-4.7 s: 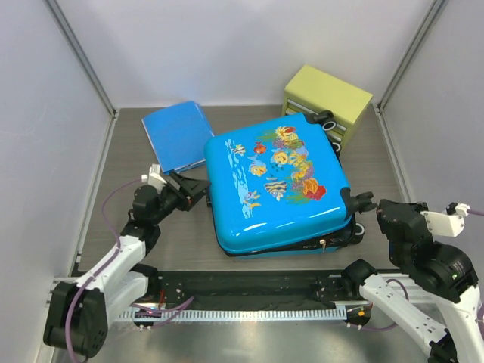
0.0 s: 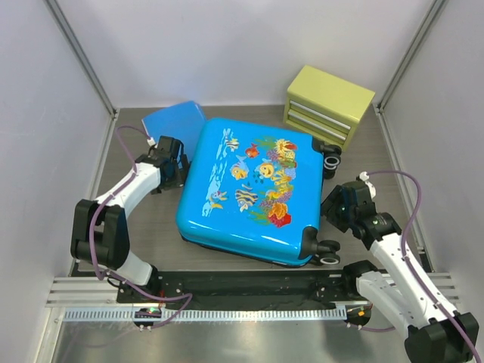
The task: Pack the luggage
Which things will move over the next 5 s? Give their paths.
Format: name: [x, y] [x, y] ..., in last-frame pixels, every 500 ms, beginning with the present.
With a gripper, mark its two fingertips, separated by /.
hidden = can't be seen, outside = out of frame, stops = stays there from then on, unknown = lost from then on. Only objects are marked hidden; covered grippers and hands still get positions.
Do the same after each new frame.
blue suitcase with fish print: [253, 193] [255, 185] [267, 173] [263, 174] stops
robot's left gripper: [165, 192]/[190, 185] [168, 187]/[191, 179] [174, 183]/[199, 176] [159, 195]/[183, 182] [171, 220]/[190, 211] [186, 235]/[208, 233] [206, 243]/[225, 241] [214, 245]/[231, 244] [216, 239]/[228, 238] [210, 238]/[210, 238] [197, 233]/[197, 233]
robot's right gripper: [313, 210]/[326, 219] [316, 200]/[325, 207] [328, 179]/[328, 179] [322, 174]/[322, 174] stops

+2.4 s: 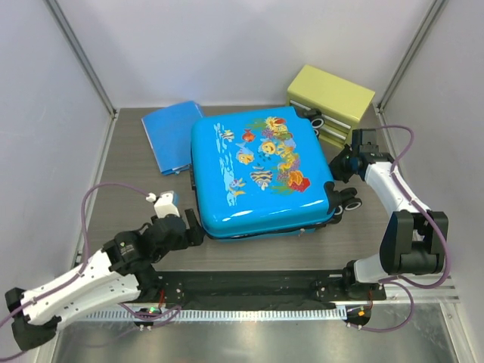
robot's left gripper: [184, 234]/[205, 231] [206, 242]/[226, 242] [212, 245]/[229, 243] [216, 240]/[229, 239] [213, 239]/[215, 238] [198, 234]/[198, 234] [200, 240]/[211, 239] [202, 239]/[220, 239] [207, 238]/[220, 237] [209, 236]/[220, 236] [214, 234]/[214, 234]

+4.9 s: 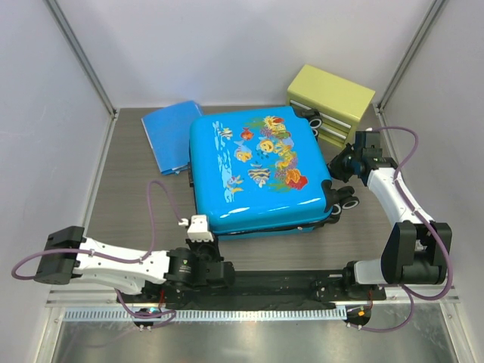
robot's left gripper: [216, 235]/[216, 235] [204, 232]/[205, 232] [192, 232]/[192, 232] [203, 236]/[214, 237] [201, 235]/[213, 234] [203, 232]/[215, 231] [208, 228]/[208, 228] [202, 229]/[203, 229] [195, 228]/[195, 228] [197, 229]/[198, 229] [199, 231]/[199, 231]
robot's right gripper: [322, 170]/[322, 170] [325, 169]/[325, 169] [328, 169]/[328, 169] [328, 169]/[328, 169] [327, 169]/[327, 169] [327, 169]/[327, 169] [327, 169]/[327, 169] [330, 169]/[330, 169] [335, 169]/[335, 169] [342, 161]/[349, 168] [348, 176]/[362, 189]

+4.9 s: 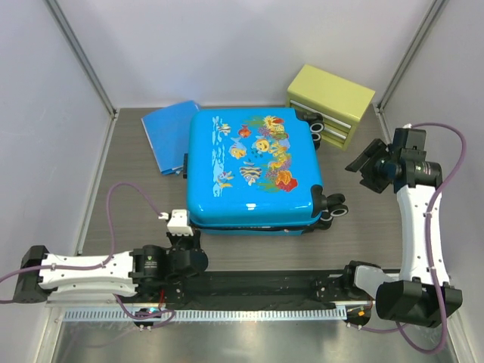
blue suitcase with fish print: [255, 172] [255, 172] [255, 172] [255, 172] [258, 172] [260, 172] [260, 172] [260, 172] [260, 172] [260, 172] [265, 174]
robot's left gripper: [199, 231]/[199, 231] [200, 231]/[200, 231] [200, 232]/[201, 232] [200, 232]/[201, 232] [202, 232]/[202, 232] [207, 233]/[207, 233] stops
robot's right gripper: [348, 168]/[361, 181] [347, 192]/[360, 212] [334, 197]/[346, 218] [330, 196]/[341, 215] [330, 197]/[341, 213] [351, 187]/[361, 203] [363, 188]/[366, 192] [347, 190]/[357, 205] [333, 191]/[346, 208] [333, 192]/[343, 208] [345, 191]/[355, 207]

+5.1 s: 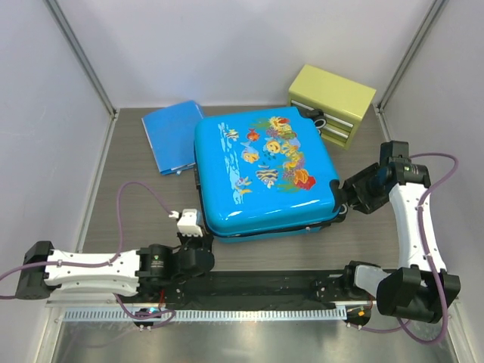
blue suitcase with fish print: [268, 175] [273, 173] [273, 173] [273, 173] [273, 173] [274, 174] [276, 175] [279, 178] [285, 181] [290, 184] [290, 184]
robot's left gripper: [211, 234]/[211, 234] [208, 222]/[208, 222] [206, 214]/[206, 214] [203, 197]/[203, 197] [200, 184]/[200, 184] [200, 169]/[200, 169] [200, 157]/[200, 157] [200, 157]/[200, 157] [203, 174]/[203, 174] [205, 182]/[205, 182] [204, 173]/[205, 173]
robot's right gripper: [346, 191]/[356, 207] [352, 189]/[362, 206] [352, 189]/[362, 206] [352, 189]/[362, 206] [352, 189]/[362, 205] [354, 188]/[364, 204] [358, 187]/[369, 202] [359, 186]/[371, 200] [371, 177]/[384, 188] [375, 170]/[388, 179] [375, 169]/[388, 178]

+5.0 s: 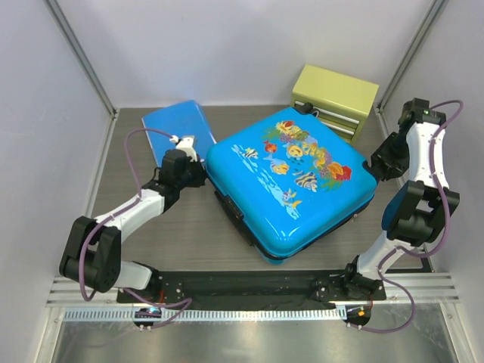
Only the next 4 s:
blue suitcase with fish print: [290, 184] [290, 184] [290, 184] [290, 184] [290, 184] [290, 184] [290, 184] [293, 184] [306, 187]
robot's right gripper: [375, 169]/[388, 178] [377, 163]/[391, 172] [384, 104]/[410, 120] [215, 162]/[239, 152] [204, 240]/[222, 224] [212, 232]/[230, 219] [218, 231]/[236, 217] [235, 222]/[236, 221] [261, 238]/[262, 237]

